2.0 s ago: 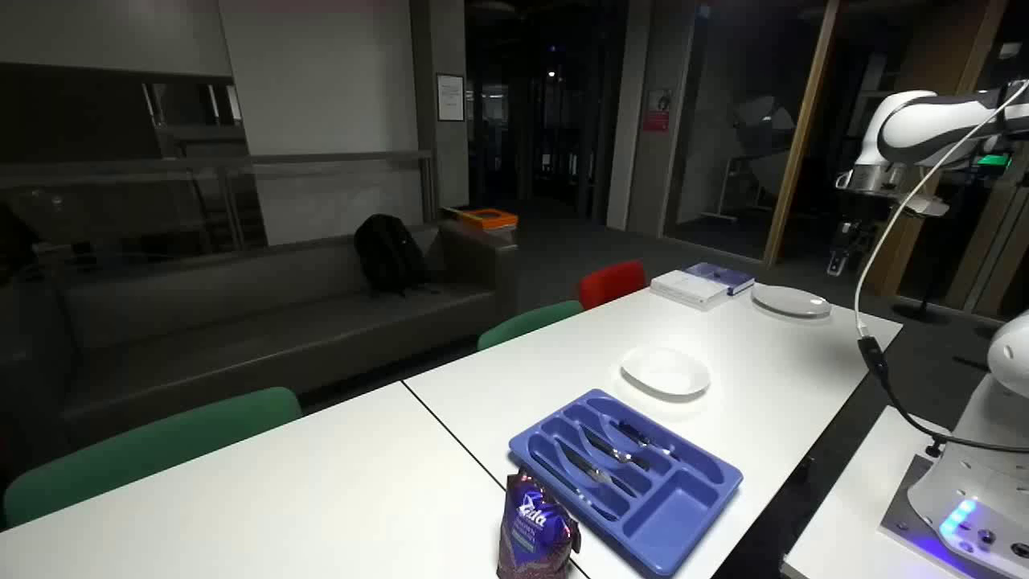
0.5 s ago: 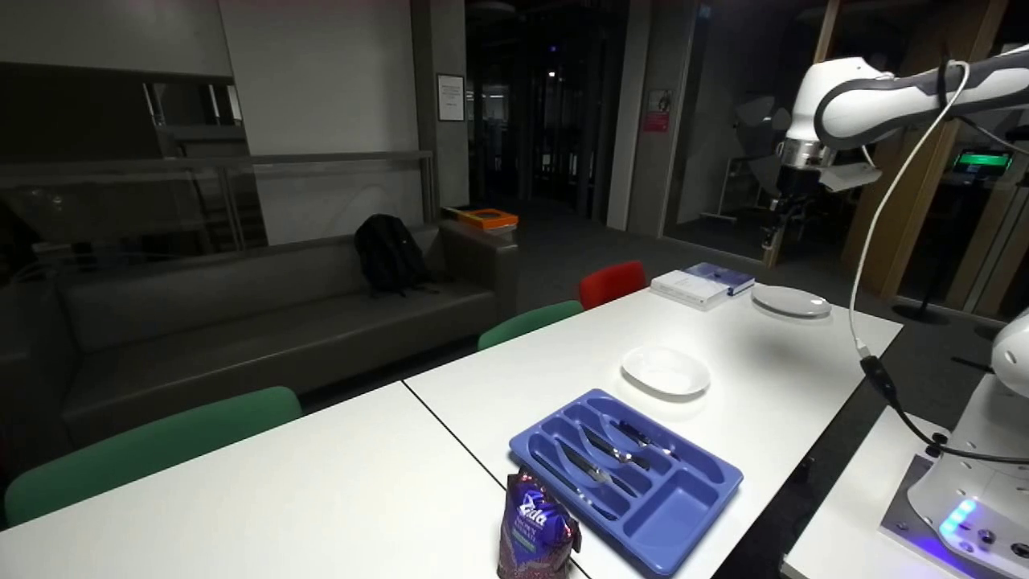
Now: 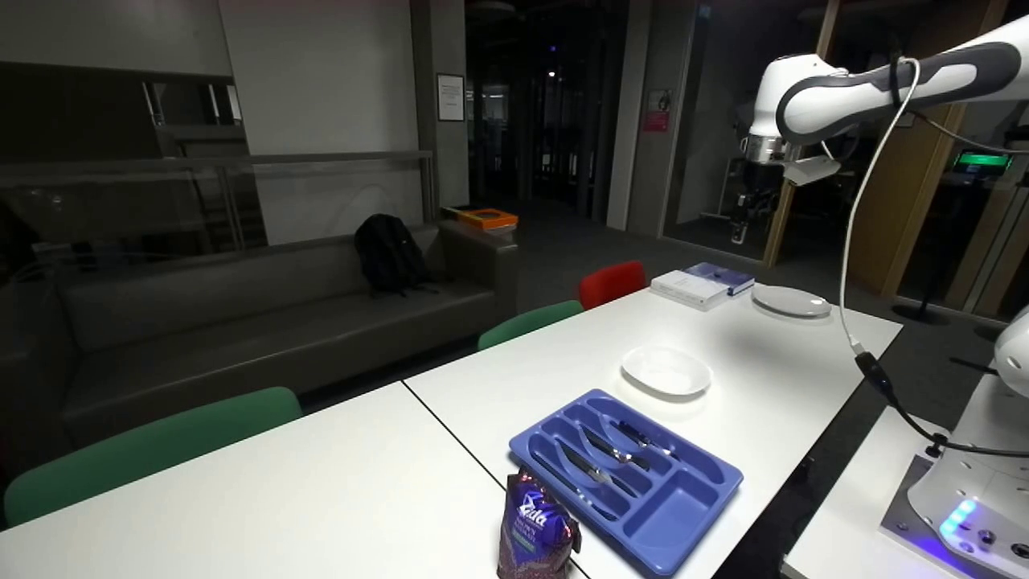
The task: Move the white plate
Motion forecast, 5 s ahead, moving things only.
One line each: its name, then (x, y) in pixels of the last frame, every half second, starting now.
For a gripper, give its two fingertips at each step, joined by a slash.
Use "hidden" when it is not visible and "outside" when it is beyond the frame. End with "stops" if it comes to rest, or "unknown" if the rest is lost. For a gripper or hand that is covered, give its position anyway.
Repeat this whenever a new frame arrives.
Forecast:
gripper: (759, 232)/(738, 241) (757, 233)/(733, 242) (718, 230)/(688, 239) (694, 233)/(663, 243) (695, 236)/(664, 246) (685, 241)/(652, 254) (660, 242)/(629, 260) (660, 239)/(629, 257) (660, 239)/(629, 257) (655, 255)/(620, 272) (644, 289)/(607, 305)

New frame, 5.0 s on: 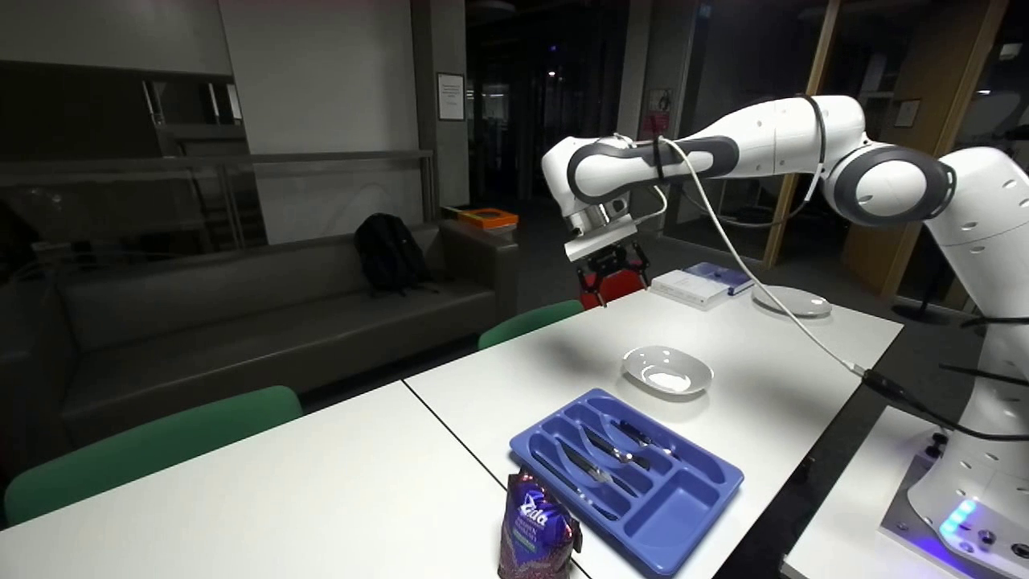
gripper: (644, 289)/(607, 305) (651, 305)/(617, 325) (644, 305)/(614, 325) (614, 311)/(583, 324) (620, 335)/(588, 345) (636, 350)/(604, 362) (638, 353)/(606, 366) (643, 349)/(611, 362) stops

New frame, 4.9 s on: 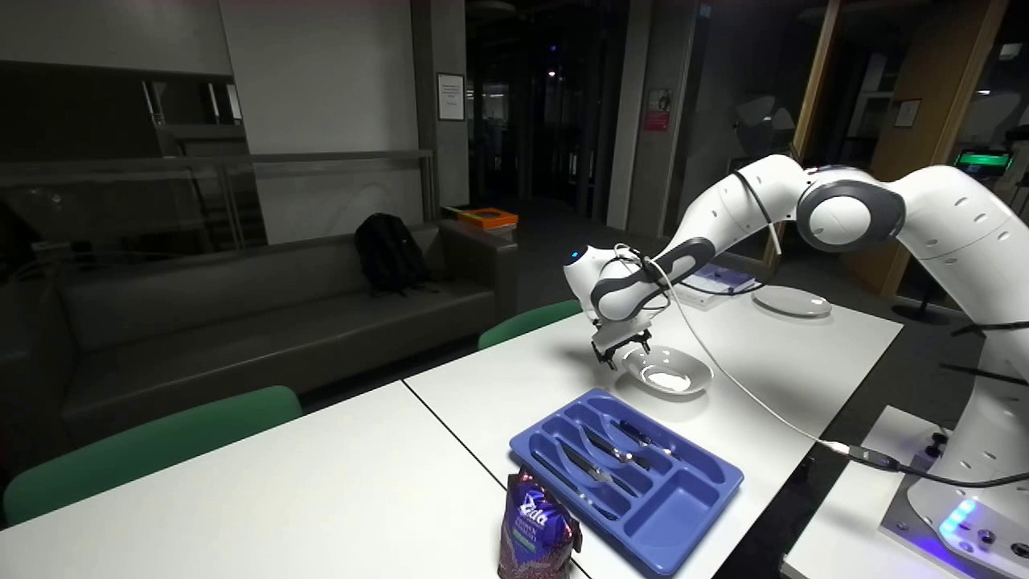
white deep plate: (666, 372) (666, 372) (666, 372) (667, 372) (677, 371) (689, 370) (692, 370) (709, 365) (727, 360) (740, 357) (757, 366)
gripper: (646, 352)/(616, 367) (650, 359)/(621, 375) (654, 363)/(625, 380) (661, 362)/(633, 379) (666, 363)/(644, 378) (661, 371)/(654, 375) (660, 371)/(657, 373) (674, 368)/(671, 370) (692, 363)/(690, 366) (703, 361)/(700, 364) (720, 366)/(718, 369)

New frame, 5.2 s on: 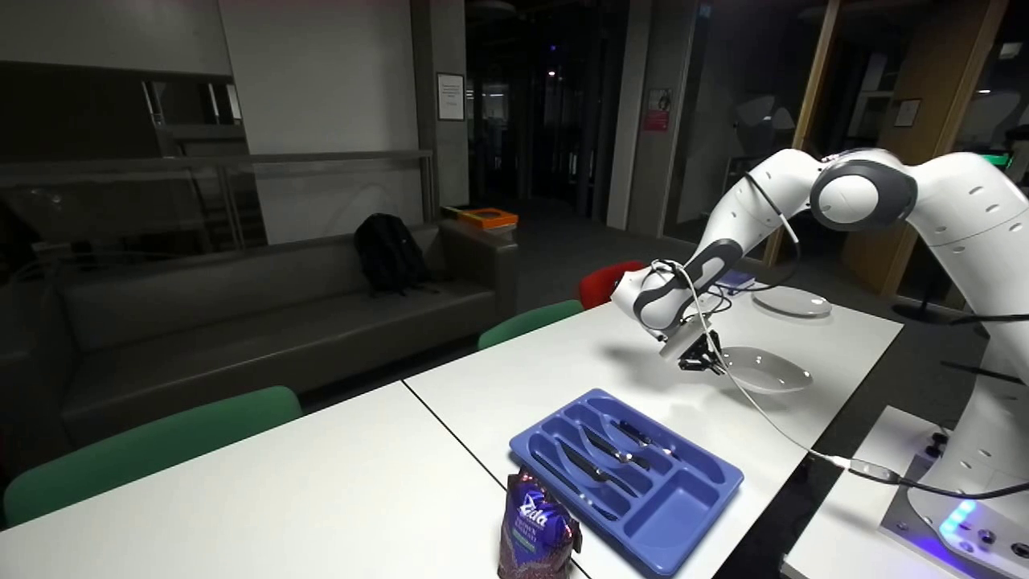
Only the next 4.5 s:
white deep plate: (764, 370) (769, 374) (771, 377) (778, 377) (786, 376) (790, 381) stops
gripper: (725, 370)/(723, 372) (731, 373)/(728, 375) (731, 373)/(728, 375) (735, 375)/(733, 377) (746, 373)/(743, 375) (754, 374)/(751, 376) (760, 368)/(745, 379) (763, 362)/(733, 379) (761, 364)/(729, 377) (767, 360)/(731, 367)

